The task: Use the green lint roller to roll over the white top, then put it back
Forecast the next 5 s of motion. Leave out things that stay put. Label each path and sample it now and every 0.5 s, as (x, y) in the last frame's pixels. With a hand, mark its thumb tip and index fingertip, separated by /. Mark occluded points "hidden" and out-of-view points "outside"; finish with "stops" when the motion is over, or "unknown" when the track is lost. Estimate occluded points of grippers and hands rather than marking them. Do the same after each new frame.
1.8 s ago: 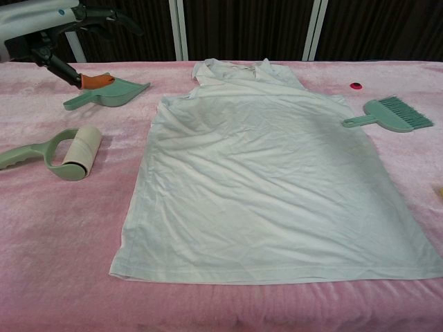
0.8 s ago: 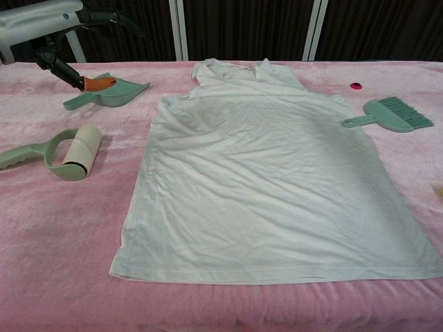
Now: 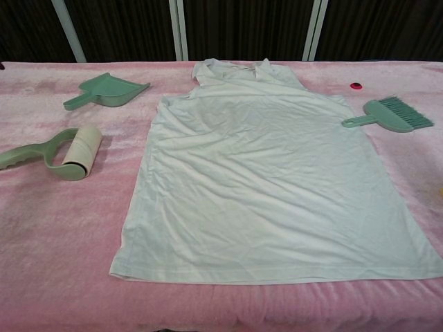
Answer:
green lint roller: (53, 153) (53, 153) (53, 153) (53, 153) (54, 153) (55, 153) (55, 153) (53, 152) (51, 144) (73, 124) (119, 112)
five-fingered robot hand: outside outside (4, 152)/(21, 133) (18, 153)/(26, 142) (29, 149)/(38, 140) (28, 150)/(40, 141) (34, 152)/(43, 141) (37, 152)/(44, 141) (35, 145)/(37, 135) (58, 124)/(62, 113) (104, 106)/(110, 95)

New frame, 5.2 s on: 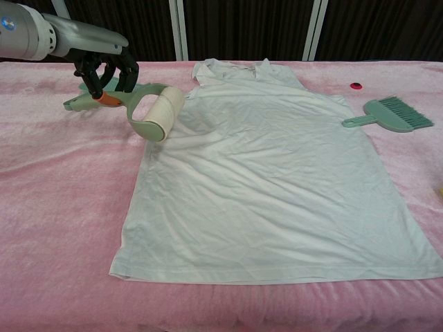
green lint roller: (133, 111) (150, 131) (164, 139) (204, 147) (234, 153) (212, 150) (156, 147) (151, 143) (206, 154) (240, 156) (226, 157)
five-fingered robot hand: (121, 103)/(127, 93) (140, 123)/(145, 114) (156, 131)/(160, 122) (194, 139)/(199, 130) (225, 144)/(229, 135) (204, 139)/(208, 131) (145, 139)/(151, 130) (141, 134)/(147, 126) (197, 145)/(202, 136) (233, 146)/(238, 136) (218, 147)/(223, 137)

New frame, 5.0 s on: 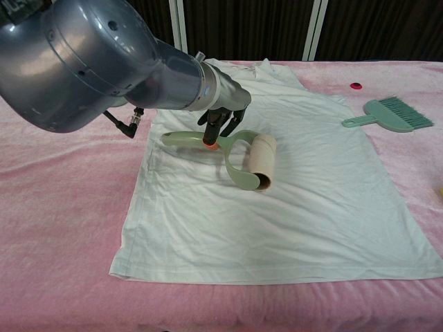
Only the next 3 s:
green lint roller: (226, 157) (167, 154) (140, 147) (118, 124) (77, 136) (72, 146) (73, 145)
five-fingered robot hand: (218, 147)/(223, 137) (154, 146)/(161, 137) (127, 140)/(134, 131) (105, 120)/(111, 111) (64, 132)/(71, 123) (57, 144)/(64, 134) (38, 131)/(57, 112)

